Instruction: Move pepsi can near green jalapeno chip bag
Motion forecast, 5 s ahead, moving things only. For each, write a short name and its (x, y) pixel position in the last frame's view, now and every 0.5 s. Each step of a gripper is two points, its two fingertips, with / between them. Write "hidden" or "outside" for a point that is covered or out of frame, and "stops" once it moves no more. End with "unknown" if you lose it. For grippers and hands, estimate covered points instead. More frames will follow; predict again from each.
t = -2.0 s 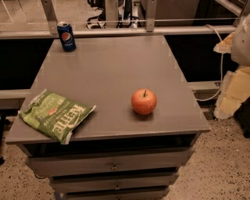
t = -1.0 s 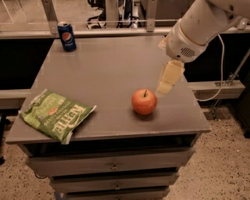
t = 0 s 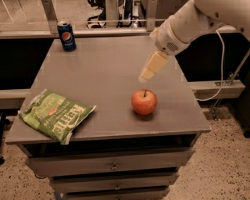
robot gripper: (142, 80)/(151, 35) (124, 60)/(133, 35) (107, 45)/(117, 29) (95, 37)/(104, 23) (89, 38)/(96, 25) (83, 40)/(90, 26) (78, 41)/(85, 28) (70, 41)/(78, 29) (65, 41)/(74, 30) (63, 42)/(72, 31) (60, 43)/(70, 31)

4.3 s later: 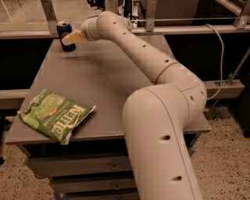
robot gripper: (64, 42)/(73, 30) (61, 42)/(70, 31) (61, 43)/(70, 31) (63, 44)/(71, 32) (67, 43)/(74, 31) (70, 40)/(78, 29) (68, 39)/(76, 28) (63, 39)/(71, 28) (59, 39)/(68, 28) (55, 40)/(64, 28) (51, 41)/(61, 28)

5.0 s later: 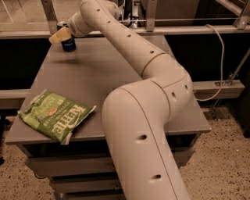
blue pepsi can: (67, 36) (67, 36) (67, 36) (66, 36) (68, 30) (72, 22) (75, 13) (81, 5) (81, 10) (83, 17) (88, 28)
robot gripper: (51, 41)/(61, 28) (53, 40)/(62, 28) (54, 39)/(64, 27) (57, 37)/(66, 29) (61, 30)/(68, 24) (64, 21)/(72, 15) (67, 12)/(75, 6) (72, 4)/(81, 0) (72, 8)/(81, 3) (74, 17)/(83, 8) (79, 29)/(88, 19)

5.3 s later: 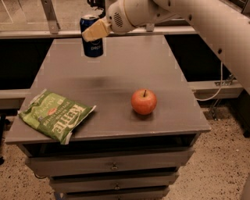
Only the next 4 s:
blue pepsi can: (92, 36) (93, 48) (93, 54) (84, 64) (79, 74) (77, 81) (77, 84) stops
robot gripper: (84, 37)/(93, 27) (86, 49)/(95, 38) (87, 56)/(95, 44) (79, 67)/(88, 53) (74, 79)/(83, 62) (74, 85)/(81, 67) (75, 89)/(79, 68) stops

